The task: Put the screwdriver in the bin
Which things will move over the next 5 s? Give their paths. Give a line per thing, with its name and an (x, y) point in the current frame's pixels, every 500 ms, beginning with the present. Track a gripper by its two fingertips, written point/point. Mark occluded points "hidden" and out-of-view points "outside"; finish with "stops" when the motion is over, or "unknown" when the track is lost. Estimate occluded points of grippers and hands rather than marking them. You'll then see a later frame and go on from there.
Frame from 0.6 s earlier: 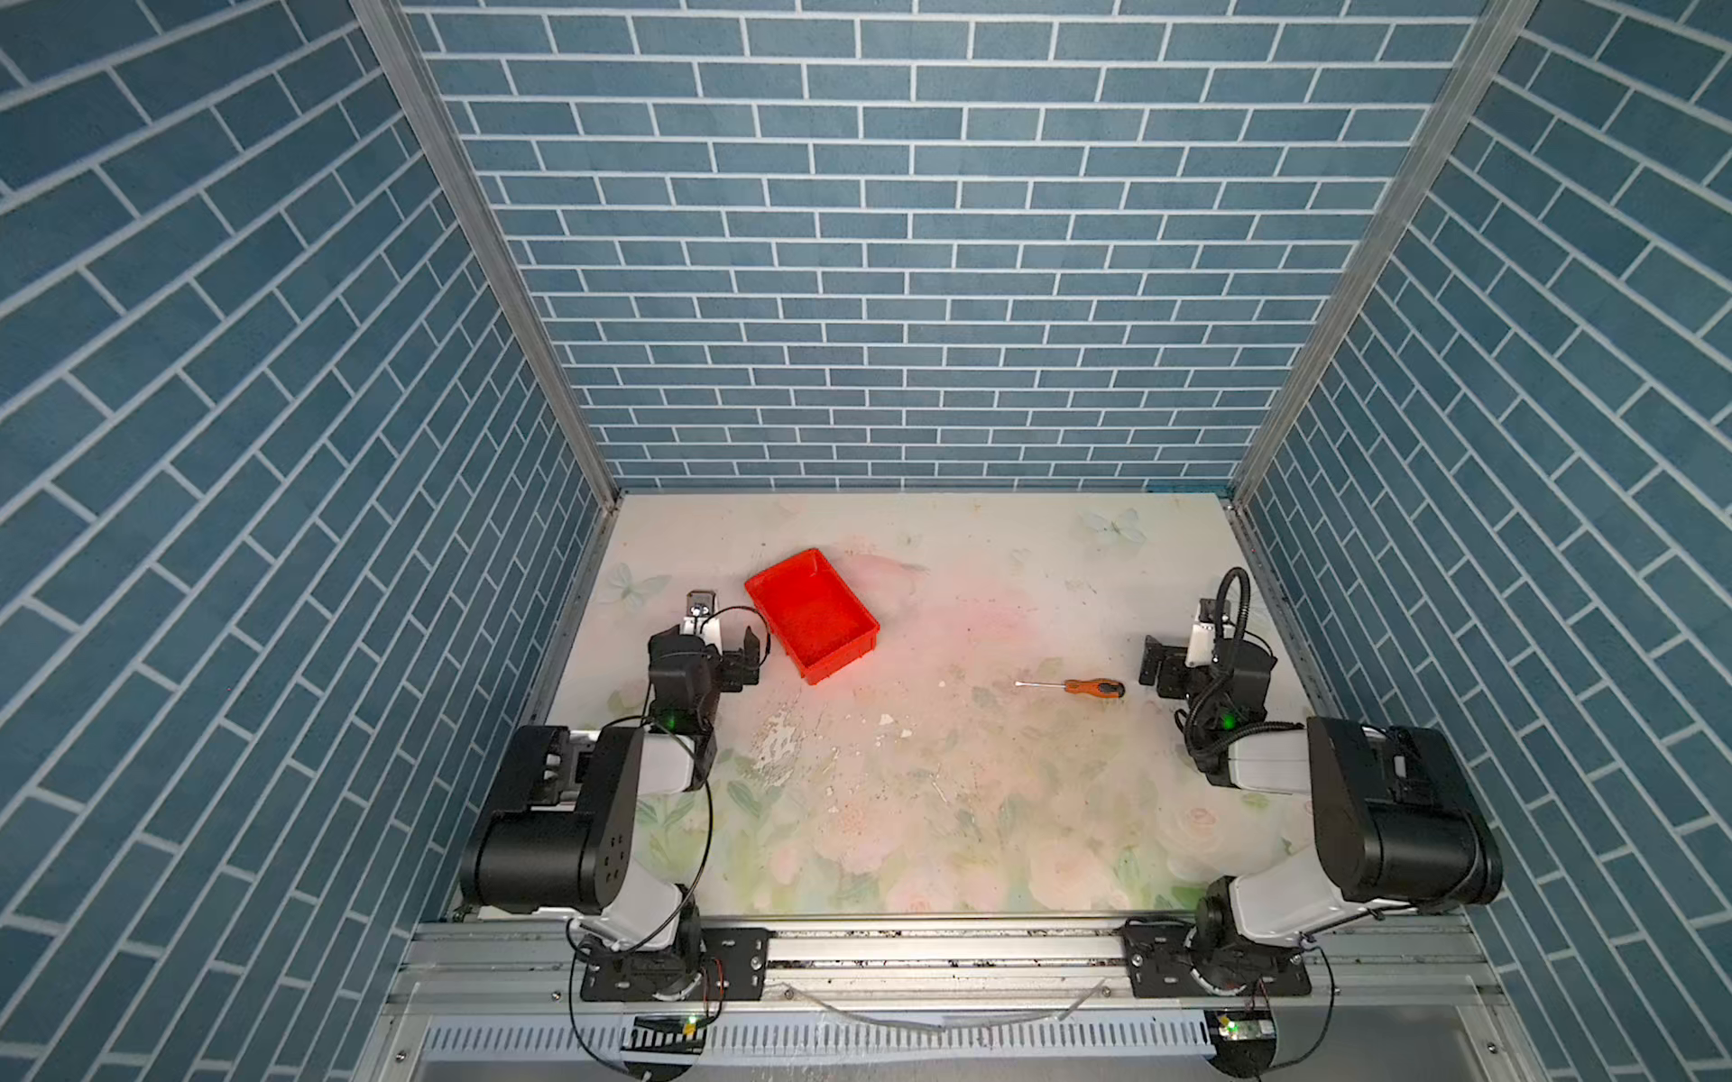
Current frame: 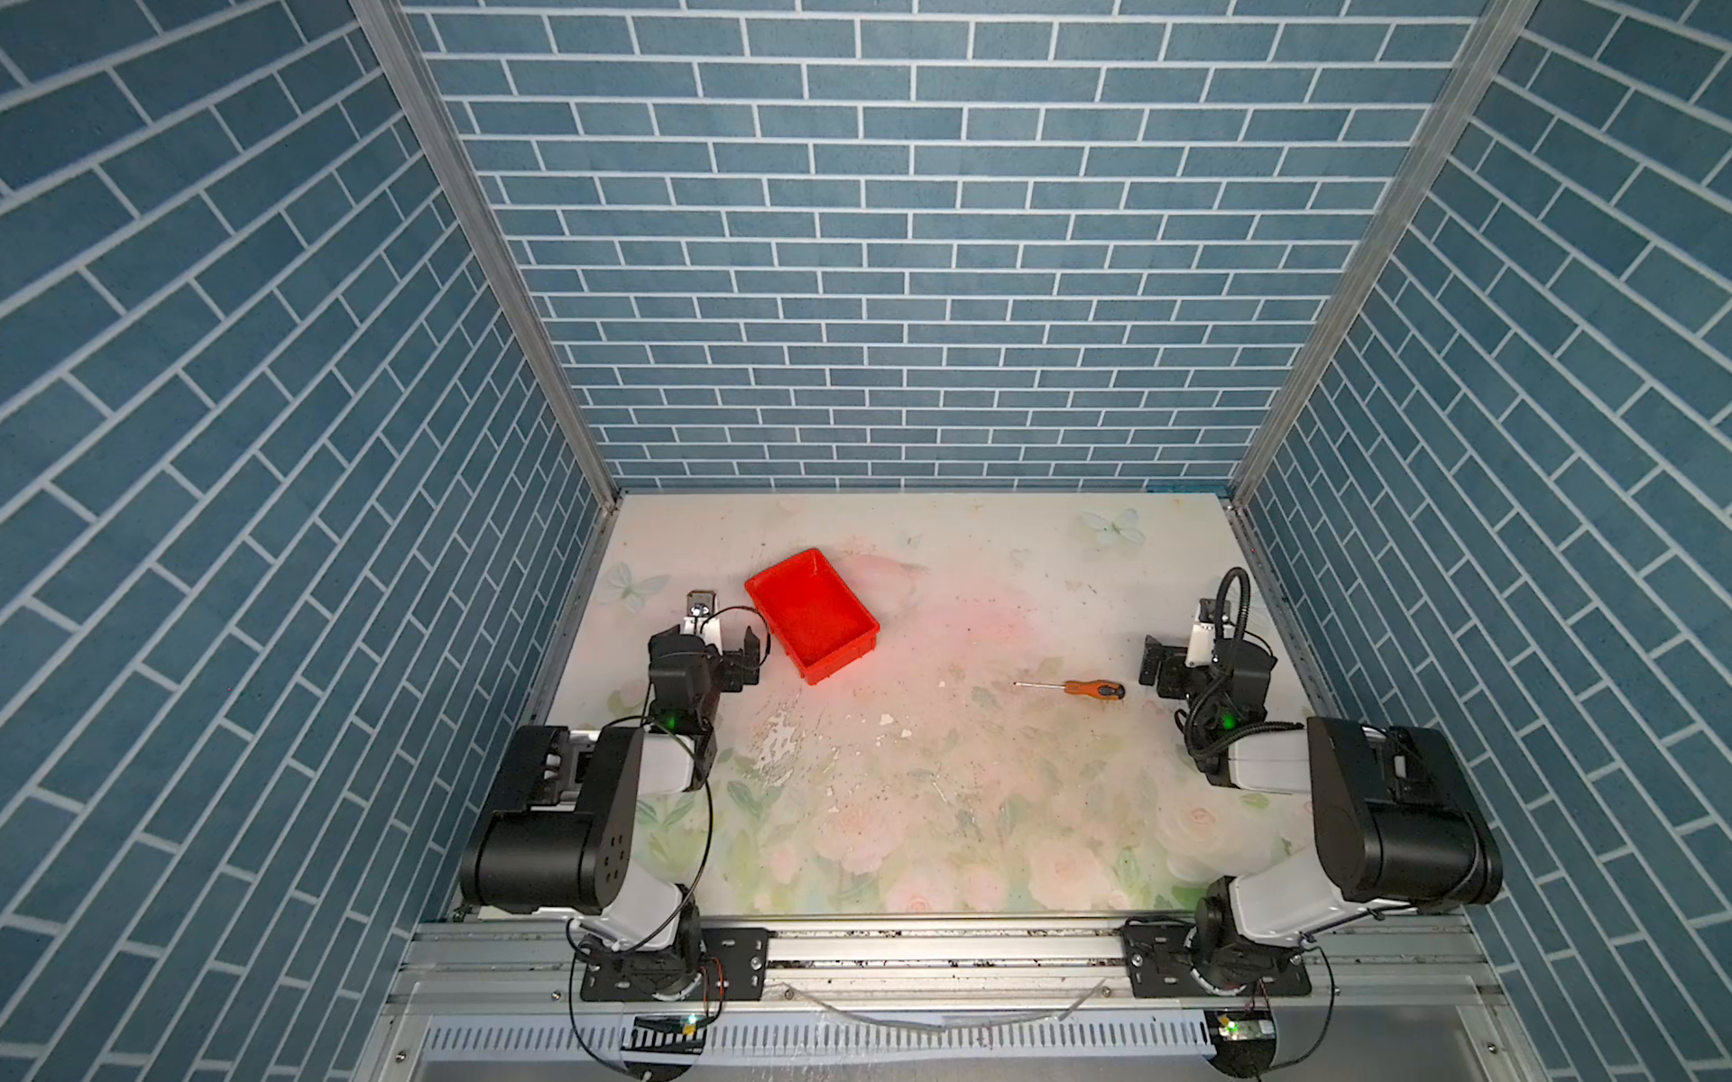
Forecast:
orange-handled screwdriver: (1080, 687) (1080, 687) (1080, 687) (1080, 687) (1079, 690) (1079, 689) (1088, 676) (1083, 655) (1069, 625) (1053, 622) (1045, 623)
robot's left gripper: (682, 629)/(748, 631) (678, 632)/(746, 635) (735, 592)/(806, 614) (908, 645)/(956, 704) (937, 666)/(983, 726) (936, 666)/(983, 723) (935, 651)/(990, 696) (946, 636)/(1005, 665) (998, 609)/(1051, 621) (1011, 593)/(1054, 604) (1045, 602)/(1057, 606)
robot's right gripper: (1149, 639)/(1216, 645) (1149, 641)/(1216, 647) (1140, 605)/(1210, 602) (1076, 667)/(1119, 619) (1079, 708)/(1097, 678) (1088, 704)/(1096, 690) (1094, 689)/(1101, 679) (1089, 681)/(1096, 672) (1068, 630)/(1075, 623) (1047, 626)/(1052, 620) (1043, 630)/(1047, 624)

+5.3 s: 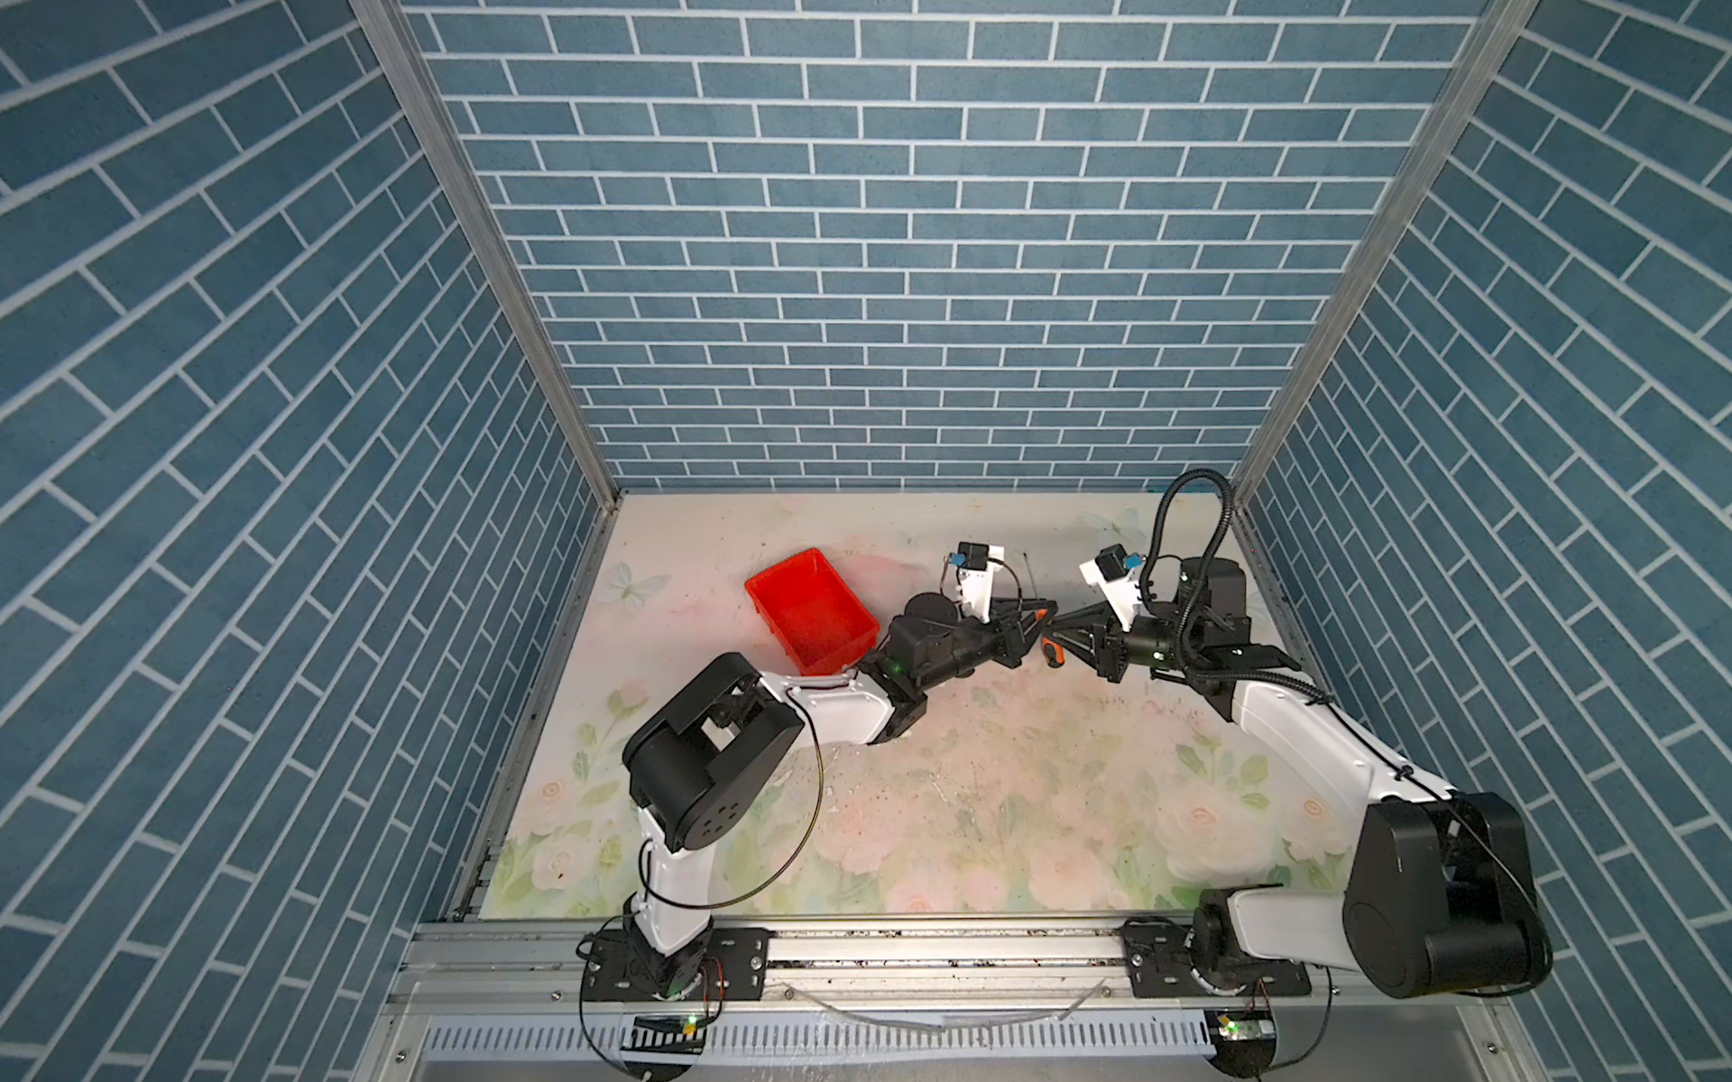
orange-handled screwdriver: (1045, 625) (1008, 619) (903, 597) (839, 601) (826, 623) stops
robot's left gripper: (1047, 603)/(1055, 606) (1015, 592)/(1024, 594) (897, 565)/(908, 565) (828, 567)/(839, 566) (821, 605)/(832, 603) (800, 611)/(837, 604) (755, 564)/(824, 559) (698, 603)/(770, 610) (677, 648)/(745, 651) (677, 635)/(745, 637) (676, 633)/(743, 634)
robot's right gripper: (1044, 631)/(1048, 625) (1037, 639)/(1059, 609) (1000, 634)/(1030, 592) (932, 644)/(959, 598) (914, 651)/(941, 602) (922, 646)/(953, 593) (1032, 606)/(1085, 573) (1135, 620)/(1203, 613) (1161, 641)/(1229, 645) (1148, 648)/(1211, 653) (1147, 647)/(1212, 652)

